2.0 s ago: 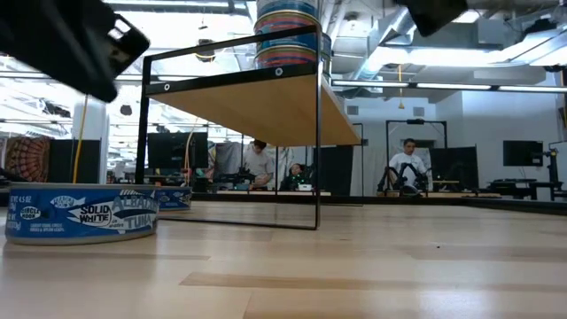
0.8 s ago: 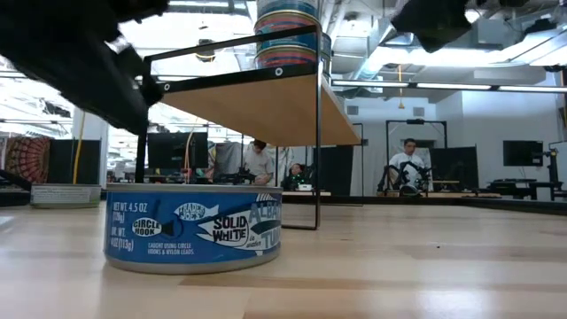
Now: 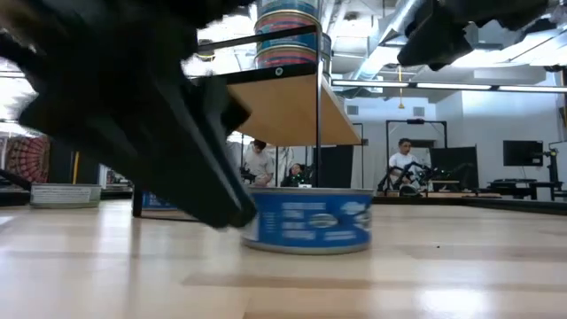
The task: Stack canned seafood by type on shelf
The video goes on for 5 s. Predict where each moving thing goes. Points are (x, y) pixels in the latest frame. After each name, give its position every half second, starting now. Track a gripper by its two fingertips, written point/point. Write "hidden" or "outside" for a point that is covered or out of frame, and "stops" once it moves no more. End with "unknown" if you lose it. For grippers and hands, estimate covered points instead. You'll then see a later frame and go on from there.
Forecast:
blue tuna can: (307, 221) (312, 220) (312, 220) (312, 220) (313, 219) (315, 219) (315, 219) (315, 219) (323, 219) (382, 215) (455, 211)
robot's left gripper: (245, 221)/(236, 221) (239, 187)/(230, 187) (239, 187)/(232, 189) (264, 186)/(261, 188) (264, 184)/(261, 187) (267, 160)/(265, 162) (265, 156)/(261, 159) (234, 158)/(226, 160) (237, 173)/(230, 178) (265, 172)/(259, 176) (255, 166)/(249, 169)
robot's right gripper: (445, 11)/(399, 56) (427, 75)/(397, 106) (364, 139)/(342, 153) (370, 183)/(351, 188) (403, 229)/(390, 228) (372, 119)/(356, 129) (375, 178)/(363, 182) (357, 146)/(344, 152) (367, 200)/(355, 201) (409, 199)/(397, 200) (441, 147)/(434, 149)

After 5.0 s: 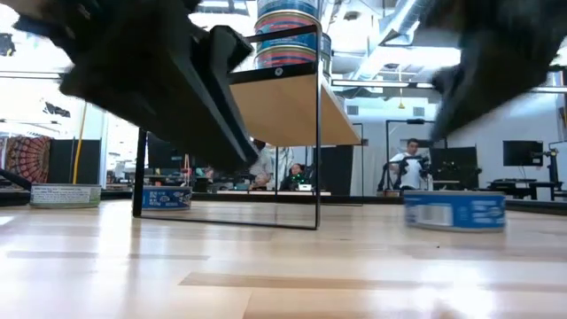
blue tuna can: (455, 211) (468, 210) (473, 209) (470, 209) (465, 208) (434, 208) (392, 209) (377, 209) (391, 201) (414, 186) (394, 192)
robot's left gripper: (255, 166)/(249, 169) (215, 143)/(203, 146) (200, 180)/(187, 185) (180, 166)/(167, 170) (178, 164)/(165, 169) (177, 166)/(164, 171) (172, 157)/(159, 161) (168, 158)/(154, 161) (178, 160)/(165, 163) (166, 167)/(152, 170) (166, 168)/(153, 171)
robot's right gripper: (441, 147)/(434, 149) (479, 156)/(470, 157) (505, 178)/(492, 175) (516, 213)/(497, 193) (483, 211)/(481, 207) (510, 229)/(508, 227) (491, 207)/(489, 203) (425, 171)/(426, 168) (402, 170)/(403, 171) (447, 214)/(446, 213) (445, 201)/(445, 201)

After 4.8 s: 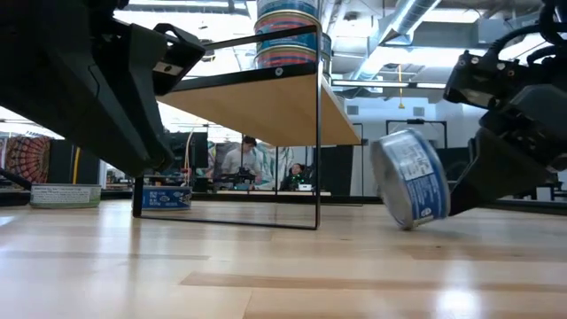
blue tuna can: (410, 179) (370, 212) (382, 212) (452, 178) (388, 202) (389, 206) (401, 198) (395, 185) (350, 206) (342, 217) (361, 220)
robot's left gripper: (168, 167)/(155, 169) (170, 166)/(157, 168) (166, 171)/(153, 173) (160, 173)/(146, 176) (159, 174)/(145, 177) (159, 174)/(145, 176) (158, 174)/(144, 177) (157, 175)/(143, 177) (198, 143)/(187, 143) (241, 144)/(236, 143) (229, 144)/(219, 143)
robot's right gripper: (442, 208)/(442, 207) (432, 143)/(430, 146) (416, 193)/(415, 192) (465, 217)/(464, 214) (460, 209)/(459, 207) (405, 169)/(407, 168) (418, 198)/(419, 195) (426, 204)/(427, 201) (412, 166)/(411, 166) (369, 155)/(367, 158) (417, 207)/(414, 206)

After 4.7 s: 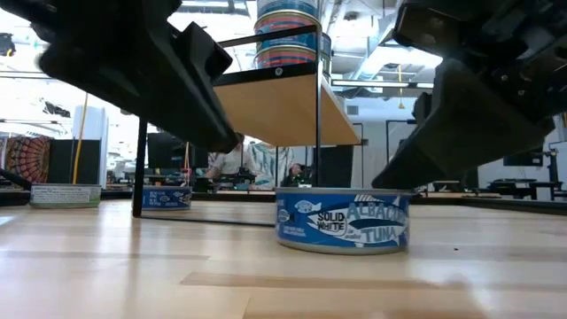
blue tuna can: (342, 220) (374, 220) (405, 220) (424, 220) (431, 212) (428, 193) (406, 184) (404, 185) (402, 185) (416, 185) (432, 184)
robot's left gripper: (236, 145)/(229, 144) (229, 144)/(219, 144) (239, 128)/(230, 126) (237, 130)/(228, 128) (232, 135)/(223, 134) (231, 137)/(221, 136) (220, 149)/(210, 148) (228, 146)/(220, 146) (238, 148)/(234, 148) (207, 172)/(201, 174) (204, 174)/(198, 175)
robot's right gripper: (386, 192)/(384, 192) (437, 211)/(433, 209) (457, 154)/(453, 155) (437, 178)/(437, 181) (437, 197)/(439, 198) (464, 222)/(464, 222) (455, 182)/(456, 181) (418, 130)/(422, 134) (374, 136)/(397, 139) (377, 167)/(404, 165) (400, 143)/(413, 136)

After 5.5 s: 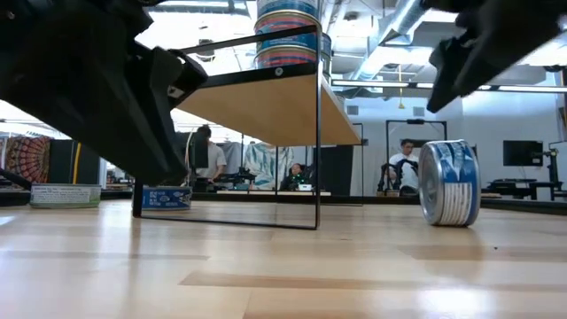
blue tuna can: (449, 183) (445, 184) (442, 184) (438, 184) (428, 123) (419, 62) (409, 1) (407, 8) (399, 11) (372, 4) (345, 5)
robot's left gripper: (184, 179)/(174, 180) (176, 175)/(163, 175) (178, 177)/(165, 178) (167, 183)/(153, 185) (163, 187)/(150, 188) (159, 186)/(145, 188) (145, 1)/outside outside outside outside outside
robot's right gripper: (453, 94)/(429, 109) (507, 110)/(440, 105) (474, 152)/(413, 144) (461, 152)/(406, 147) (472, 179)/(422, 175) (489, 111)/(454, 114) outside/(405, 2) outside/(394, 11) (389, 3)/(386, 24) outside outside/(337, 1)

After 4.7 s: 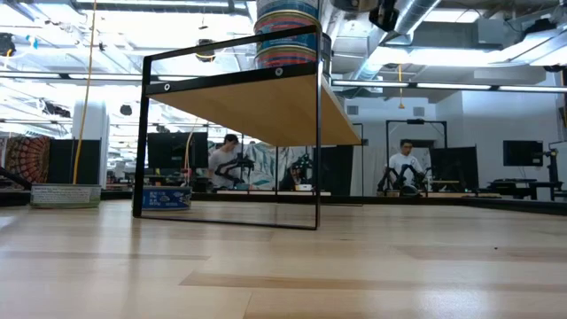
blue tuna can: (356, 0) (338, 9) (319, 18) (315, 22) (315, 25) (313, 27) (311, 28) stops
robot's left gripper: outside outside outside outside outside outside outside outside (28, 82)/(15, 79) (52, 136)/(45, 137) (75, 172)/(71, 176)
robot's right gripper: outside (325, 0)/(325, 20) (306, 12)/(307, 32) (305, 17)/(308, 47) (316, 19)/(322, 51) (316, 27)/(323, 58) (314, 23)/(319, 54) (344, 7)/(349, 37) outside/(381, 32) outside outside

